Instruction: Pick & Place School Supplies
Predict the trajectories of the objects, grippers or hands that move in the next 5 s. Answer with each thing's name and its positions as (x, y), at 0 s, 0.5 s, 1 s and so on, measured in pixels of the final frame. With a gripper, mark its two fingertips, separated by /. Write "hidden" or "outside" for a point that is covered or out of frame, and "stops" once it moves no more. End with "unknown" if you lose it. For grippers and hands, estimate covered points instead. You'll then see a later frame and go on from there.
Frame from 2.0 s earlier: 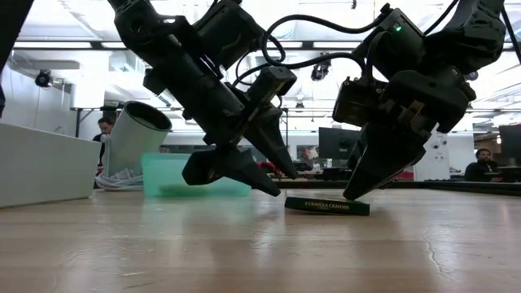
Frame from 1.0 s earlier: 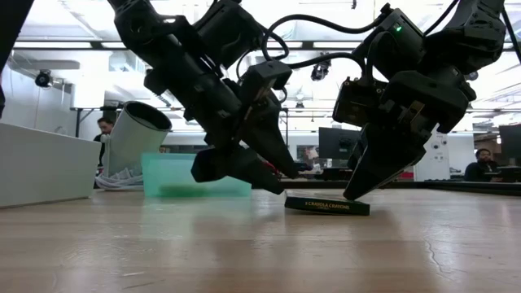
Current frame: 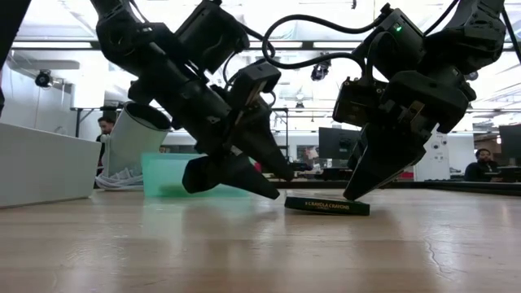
Crayola crayon box: (327, 204) (328, 200) (328, 199) (329, 199) (331, 199) (330, 197) (330, 192) (334, 188) (338, 185) (347, 152) (363, 89)
robot's left gripper: (274, 194)/(287, 177) (286, 206)/(301, 188) (290, 204)/(306, 187) (289, 206)/(304, 188) (292, 201)/(302, 190) (292, 201)/(302, 190) (293, 200)/(300, 193) (296, 197)/(302, 190) (306, 185)/(312, 177) (319, 154)/(322, 148) (338, 96)/(340, 89)
robot's right gripper: (352, 209)/(352, 209) (352, 210)/(352, 210) (352, 210)/(352, 210) (342, 196)/(342, 196) (342, 195)/(342, 195) (342, 194)/(342, 194) (342, 171)/(342, 171) (372, 95)/(372, 95) (386, 85)/(386, 85) (389, 105)/(389, 105) (391, 108)/(391, 108)

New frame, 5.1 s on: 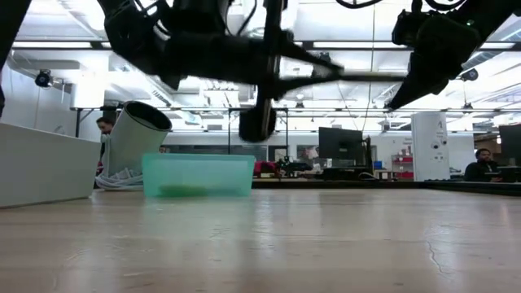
Crayola crayon box: (366, 77) hidden hidden (183, 48) (143, 68) (93, 94) (43, 119) (44, 140) (50, 145) hidden hidden
robot's left gripper: (337, 79)/(339, 71) outside outside (186, 31)/(188, 27) (107, 53)/(112, 51) (22, 64)/(29, 65) (7, 103)/(12, 106) (38, 133)/(44, 136) (26, 137)/(41, 142) (30, 129)/(48, 134) (126, 86)/(139, 82)
robot's right gripper: (391, 108)/(391, 108) (391, 108)/(391, 108) (392, 109)/(392, 109) (396, 114)/(396, 114) (394, 114)/(394, 114) (392, 116)/(392, 116) (392, 116)/(392, 116) (392, 115)/(392, 115) (392, 115)/(392, 115) (392, 117)/(392, 117) (395, 120)/(395, 120)

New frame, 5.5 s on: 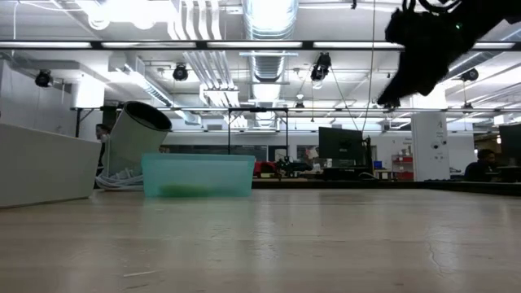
robot's left gripper: outside outside (210, 42)/(212, 34) (163, 45)/(165, 38) (154, 51)/(159, 47) (148, 57)/(151, 54) (136, 51)/(139, 47) (140, 62)/(140, 56) (137, 86)/(130, 77) (127, 87)/(115, 77) (127, 88)/(115, 79)
robot's right gripper: (378, 104)/(378, 104) outside outside outside (441, 27)/(441, 27) (449, 24)/(449, 24) (429, 37)/(429, 37) (401, 71)/(401, 71) (402, 76)/(402, 76) stops

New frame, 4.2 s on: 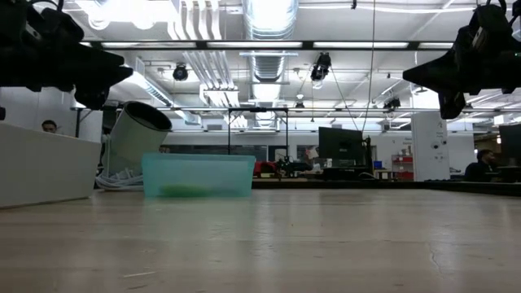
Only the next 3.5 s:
robot's left gripper: (134, 86)/(126, 77) (127, 87)/(115, 78) (128, 86)/(115, 79) (128, 85)/(116, 77) stops

